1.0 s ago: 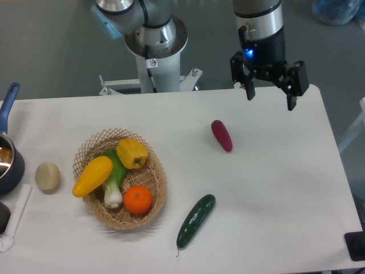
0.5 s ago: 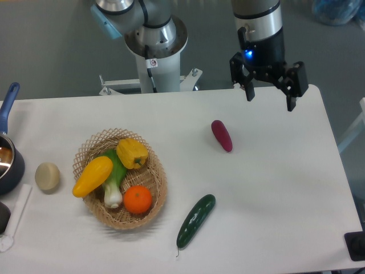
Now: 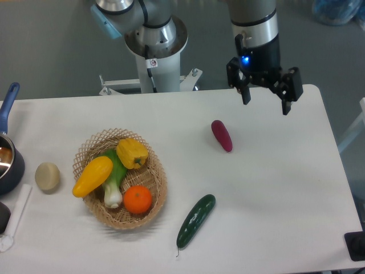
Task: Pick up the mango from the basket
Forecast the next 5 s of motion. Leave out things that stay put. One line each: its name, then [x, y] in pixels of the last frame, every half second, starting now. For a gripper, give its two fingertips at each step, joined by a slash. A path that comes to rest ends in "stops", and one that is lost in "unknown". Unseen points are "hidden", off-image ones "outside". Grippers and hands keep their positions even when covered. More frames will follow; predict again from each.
yellow mango: [92, 176] [92, 176] [92, 176] [92, 176] [92, 176] [92, 176] [92, 176] [92, 176] [92, 176] [111, 177] [129, 178]
gripper: [288, 108]/[251, 99] [276, 128]/[236, 127] [237, 155]/[199, 153] [189, 173]/[150, 172] [138, 174]/[105, 166] [120, 174]/[94, 160] [115, 177]/[90, 162] [114, 179]/[90, 164] [112, 180]/[90, 165] [105, 176]/[99, 172] [117, 170]/[110, 167]

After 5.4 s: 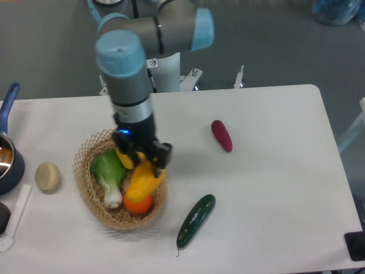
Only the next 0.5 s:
yellow mango: [143, 178] [189, 174]
gripper: [161, 175]/[153, 172] [207, 169]/[199, 166]

